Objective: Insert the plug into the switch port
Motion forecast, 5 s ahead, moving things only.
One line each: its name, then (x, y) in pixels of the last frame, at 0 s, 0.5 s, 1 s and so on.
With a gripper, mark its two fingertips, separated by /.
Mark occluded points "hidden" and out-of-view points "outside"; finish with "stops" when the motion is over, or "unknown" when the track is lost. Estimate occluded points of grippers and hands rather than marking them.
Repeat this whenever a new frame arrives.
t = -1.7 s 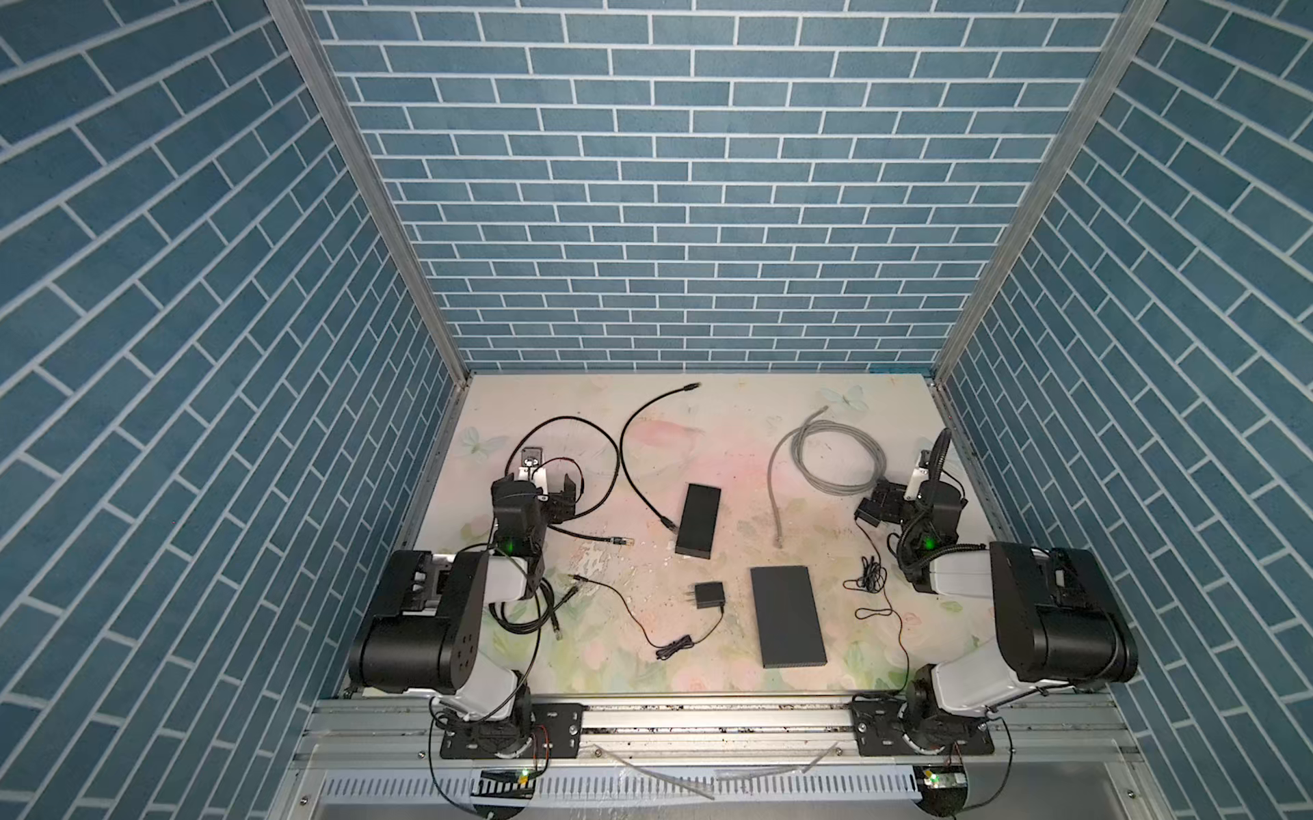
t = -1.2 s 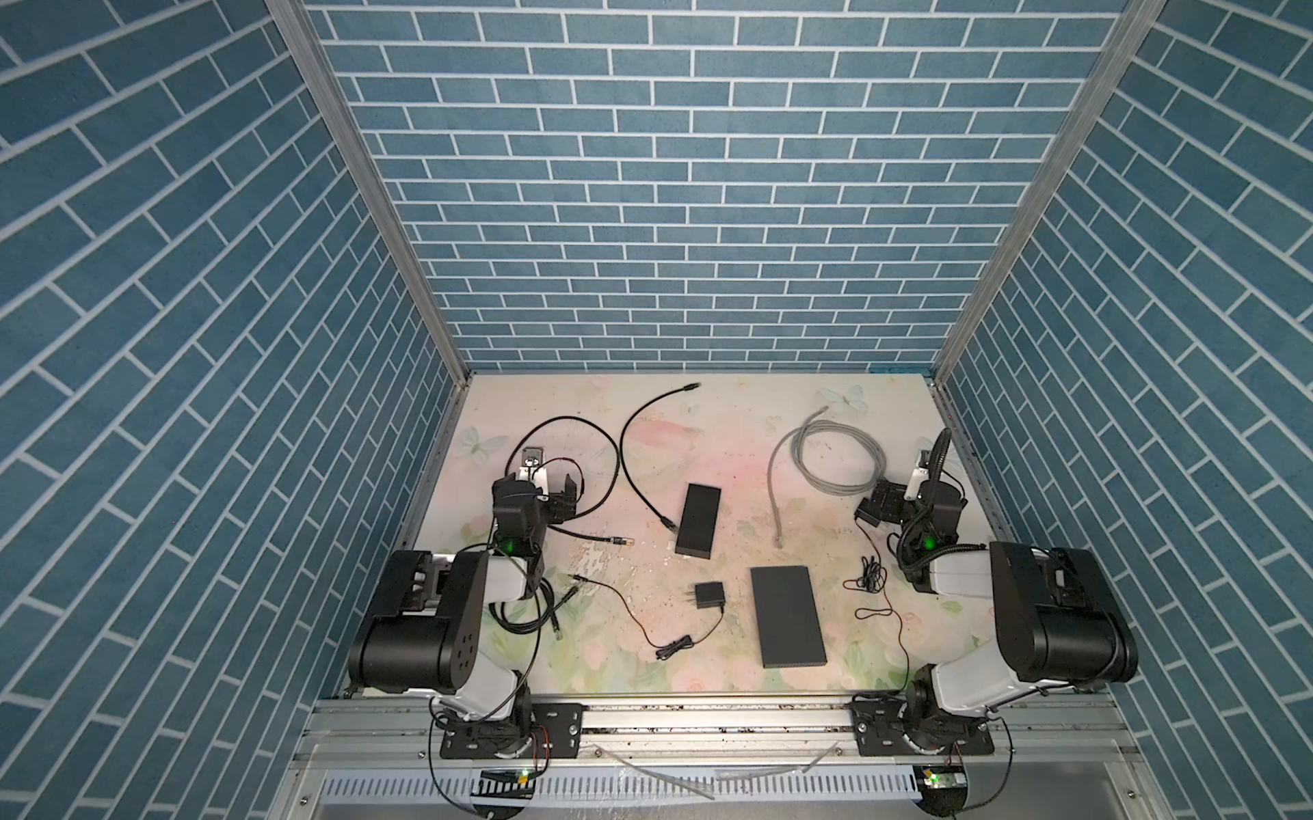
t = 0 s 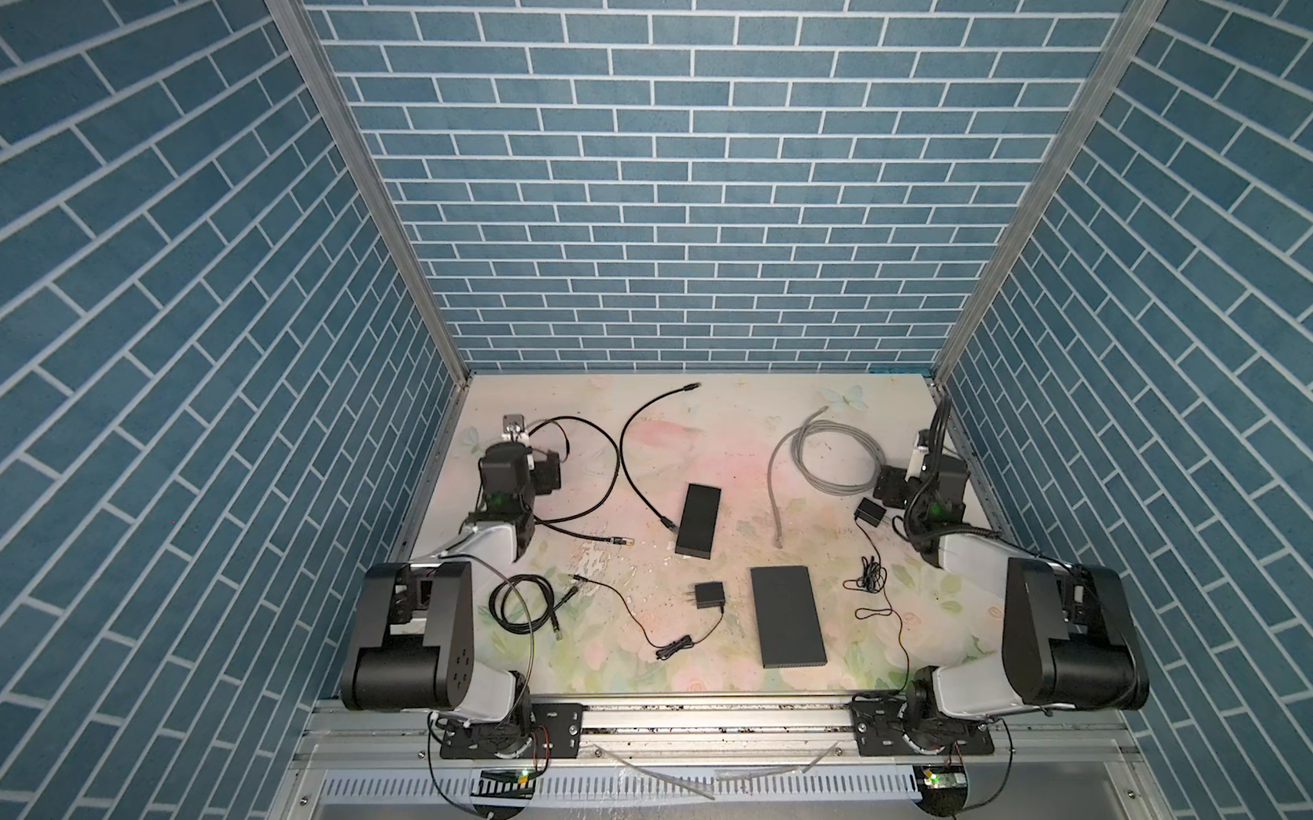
small black network switch: (697, 521) (697, 521) (695, 521) (693, 521) (700, 518) (708, 502) stops
robot's left gripper: (501, 457)/(547, 454) (615, 460)/(646, 460) (679, 510)/(697, 510) (673, 509)/(699, 509) (681, 521)/(703, 521) (692, 501)/(715, 500) (669, 483)/(693, 481) (573, 544)/(598, 538) (564, 573)/(587, 562) (563, 585)/(581, 574) (573, 571)/(581, 566)
robot's right gripper: (882, 468)/(924, 475) (758, 467)/(783, 472) (719, 508)/(733, 515) (708, 490)/(720, 498) (701, 493)/(712, 499) (708, 479)/(719, 485) (709, 467)/(723, 476) (728, 462)/(745, 469) (726, 473)/(744, 480) stops

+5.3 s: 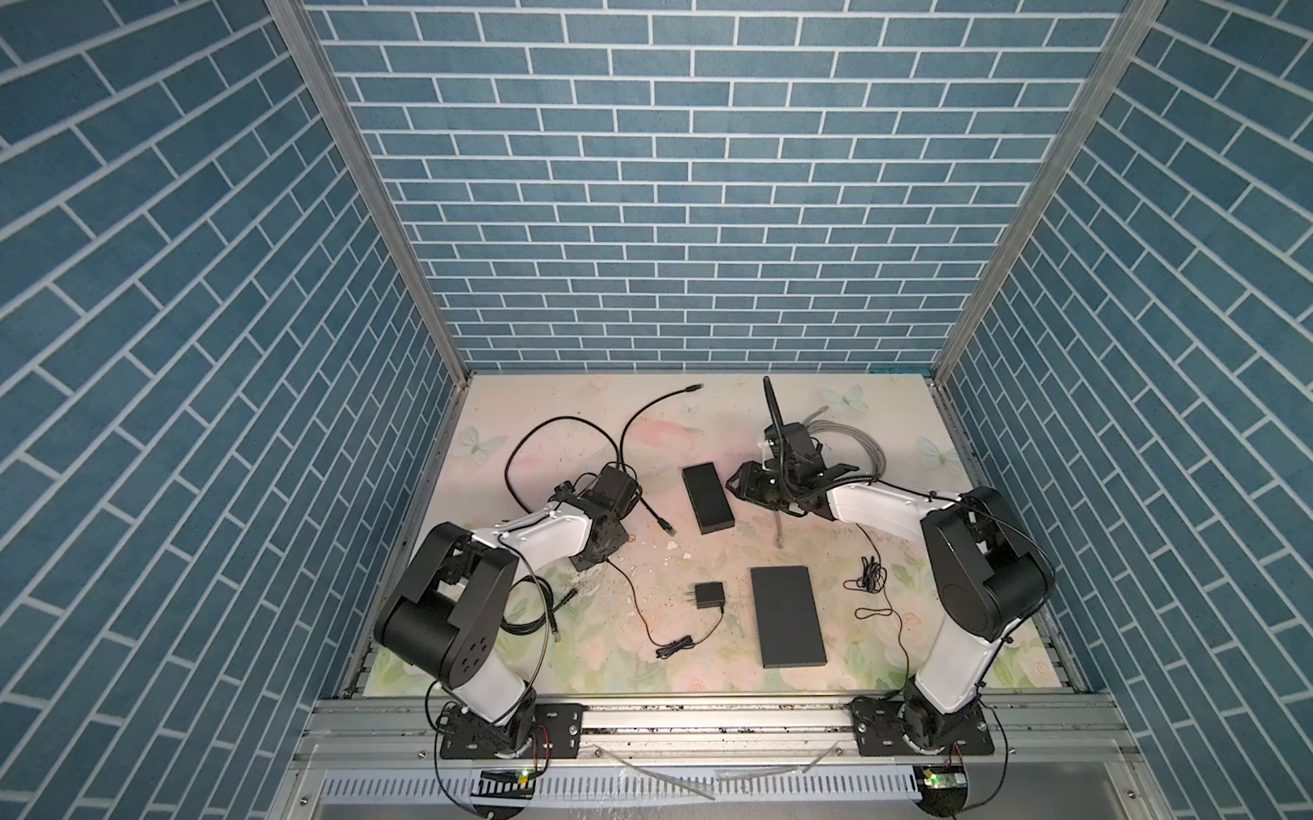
robot's left gripper: (593, 549)/(600, 545) (585, 560)/(602, 550) (596, 559)/(612, 549) (602, 561)/(613, 553) (597, 560)/(607, 552) (600, 554)/(602, 553) (620, 520)/(622, 519) stops
robot's right gripper: (727, 484)/(744, 491) (727, 486)/(744, 492) (727, 487)/(744, 493) (727, 487)/(744, 493) (732, 479)/(749, 483) (709, 483)/(725, 484) (645, 526)/(656, 518) (637, 534)/(644, 529) (631, 536)/(636, 532) stops

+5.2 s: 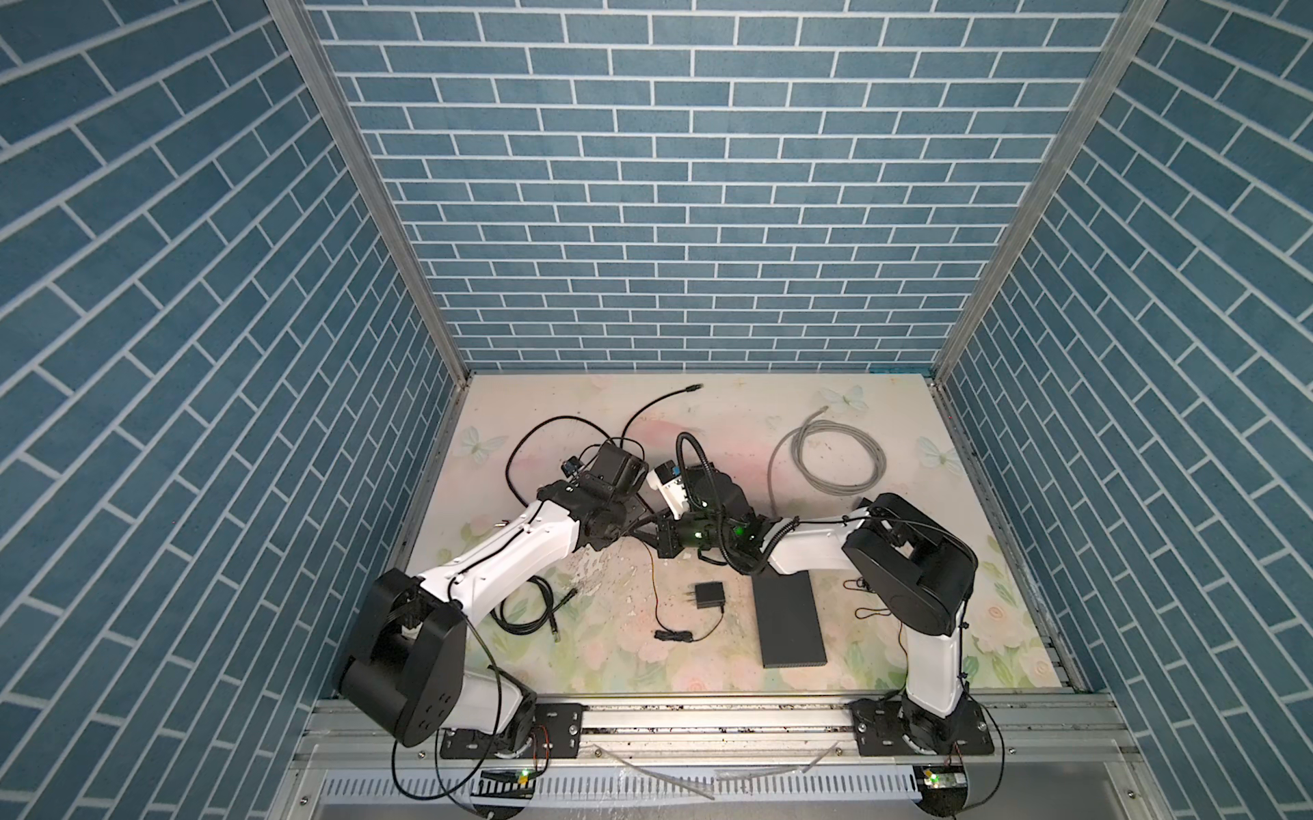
robot's left gripper: (620, 519)/(625, 514) (613, 509)/(631, 501) (651, 502)/(664, 500) (653, 502)/(661, 500) (656, 501)/(658, 501) (656, 498)/(658, 497) (656, 498)/(658, 497) (657, 498)/(658, 497) (657, 496)/(658, 495) (652, 497)/(661, 492) (642, 486)/(663, 479)
robot's right gripper: (628, 530)/(628, 530) (633, 526)/(633, 526) (661, 513)/(661, 513) (662, 517)/(662, 517) (663, 516)/(663, 516) (680, 527)/(688, 517) (662, 512)/(669, 501) (659, 509)/(664, 501) (656, 508)/(659, 502) (657, 506)/(658, 505) (695, 509)/(697, 508)

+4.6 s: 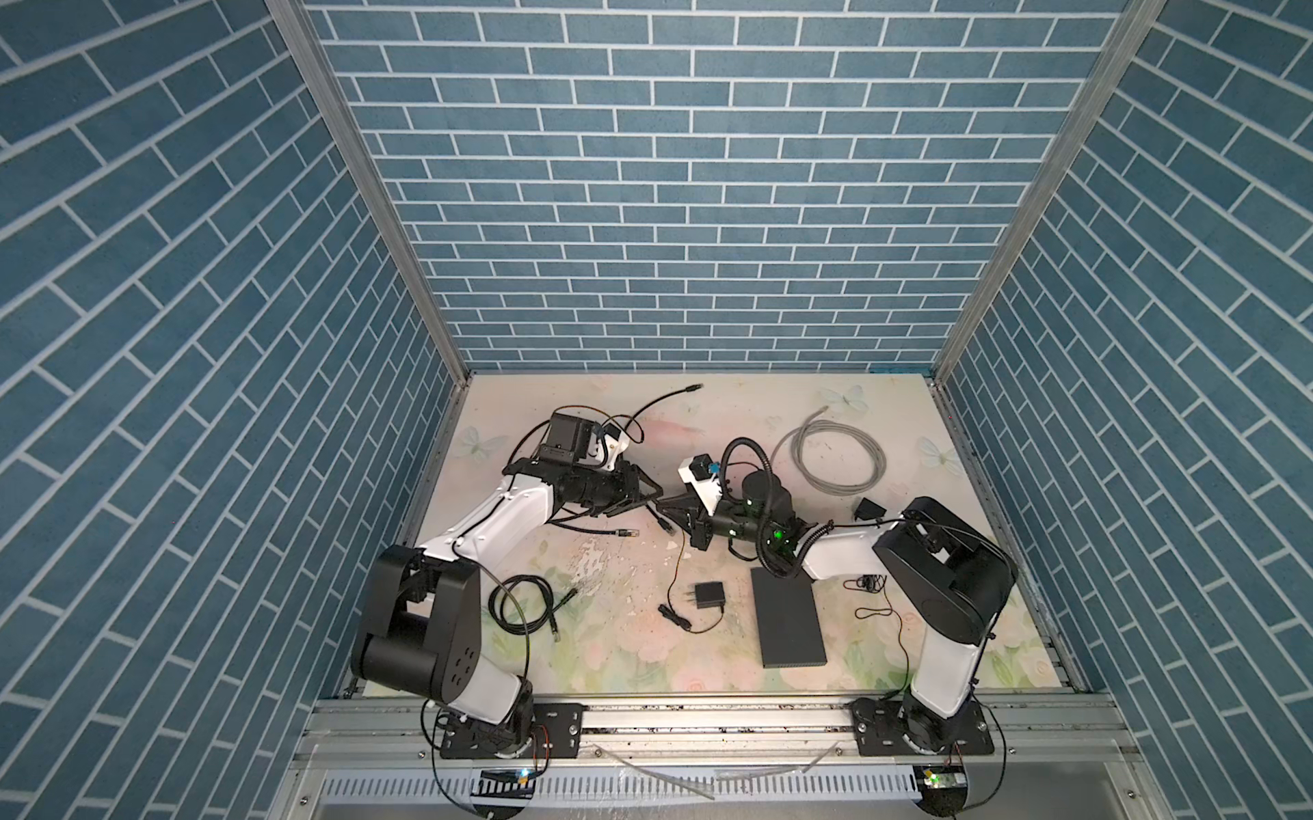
robot's left gripper: (647, 499)/(661, 492) (651, 488)/(673, 482) (674, 480)/(700, 478) (682, 454)/(713, 460) (689, 460)/(716, 468) (683, 461)/(710, 467) (682, 471)/(708, 478) (684, 477)/(707, 483) (680, 477)/(705, 483) (678, 444)/(705, 452) (694, 453)/(715, 461)
robot's right gripper: (657, 506)/(658, 505) (708, 512)/(710, 511) (740, 534)/(741, 534) (727, 543)/(729, 543) (721, 543)/(722, 543) (718, 537)/(719, 537) (718, 537)/(719, 536) (722, 530)/(723, 530) stops

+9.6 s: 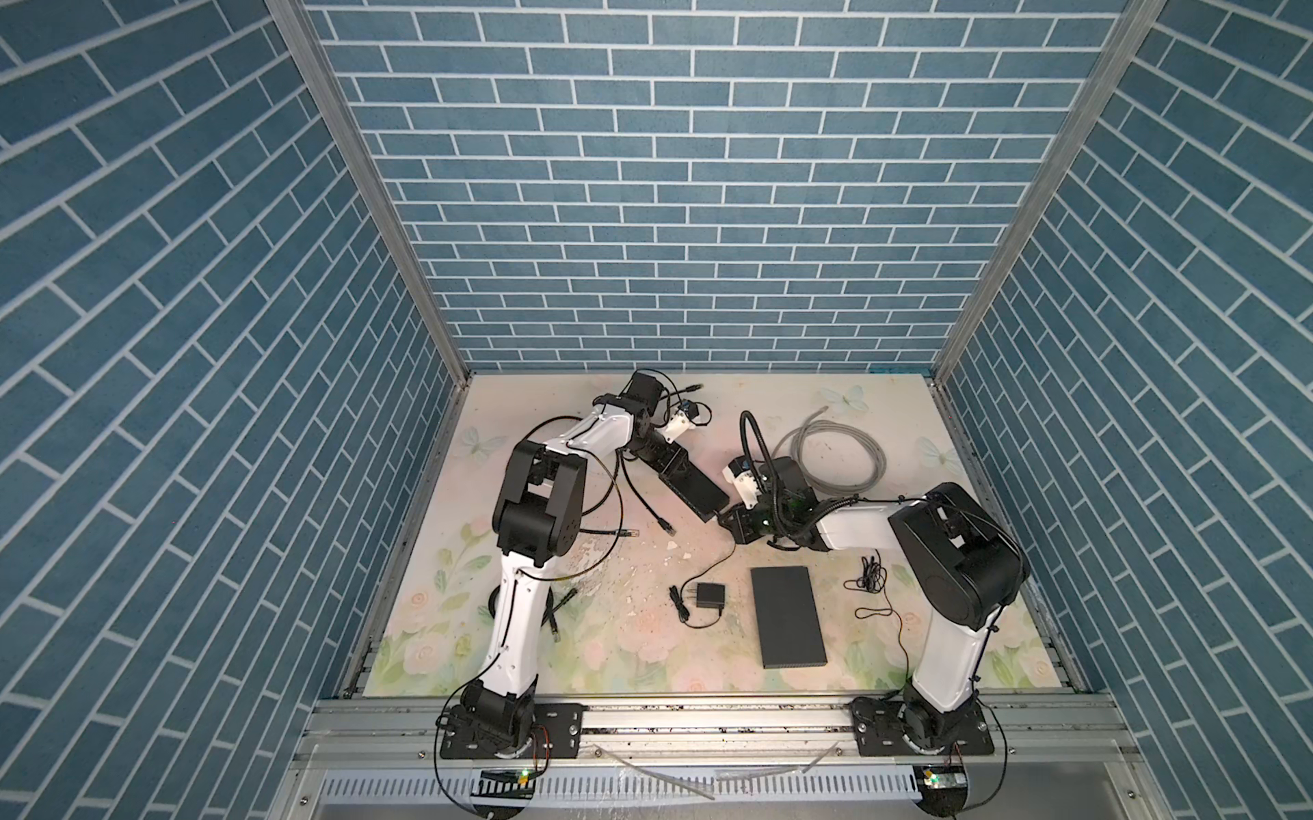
robot's right gripper: (721, 519)/(722, 519) (722, 522)/(724, 521) (720, 522)/(722, 522) (717, 517)/(720, 517) (738, 502)/(746, 502) (729, 531)/(740, 526) (736, 537)/(743, 533) (734, 534)/(736, 533) stops

